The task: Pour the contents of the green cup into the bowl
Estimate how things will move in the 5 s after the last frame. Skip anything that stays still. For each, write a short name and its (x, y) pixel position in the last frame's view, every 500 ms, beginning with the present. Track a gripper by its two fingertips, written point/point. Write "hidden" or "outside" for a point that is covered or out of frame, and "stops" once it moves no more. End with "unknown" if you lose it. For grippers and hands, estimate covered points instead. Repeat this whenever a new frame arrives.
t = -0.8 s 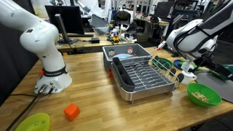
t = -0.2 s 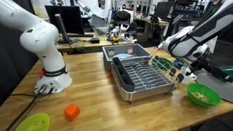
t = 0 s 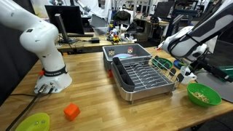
dark green cup: (226, 73) (226, 72) (225, 73) (224, 74) (223, 73) (222, 72) (221, 71) (217, 66) (209, 57) (197, 53) (186, 54)
gripper: (231, 81)/(223, 77) (232, 80)/(223, 77) (228, 80)/(220, 77) (228, 82)/(219, 78) (231, 81)/(219, 77) (225, 77)/(212, 72) (224, 76)/(211, 71) (220, 72)/(208, 67) (210, 59)/(201, 53) (198, 56)/(190, 51) (188, 57)/(180, 52)

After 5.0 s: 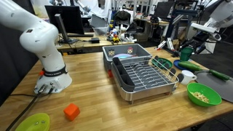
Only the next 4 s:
dark green cup: (186, 54) (181, 59) (179, 60) (178, 61) (175, 66) (174, 68) (173, 71) stops
gripper: (188, 57)/(180, 52) (183, 62)/(174, 58) (181, 63)/(173, 59) (181, 63)/(173, 59) (178, 68)/(169, 64) (178, 70)/(169, 66) (177, 74)/(168, 70) (179, 70)/(168, 65) (184, 64)/(172, 59)

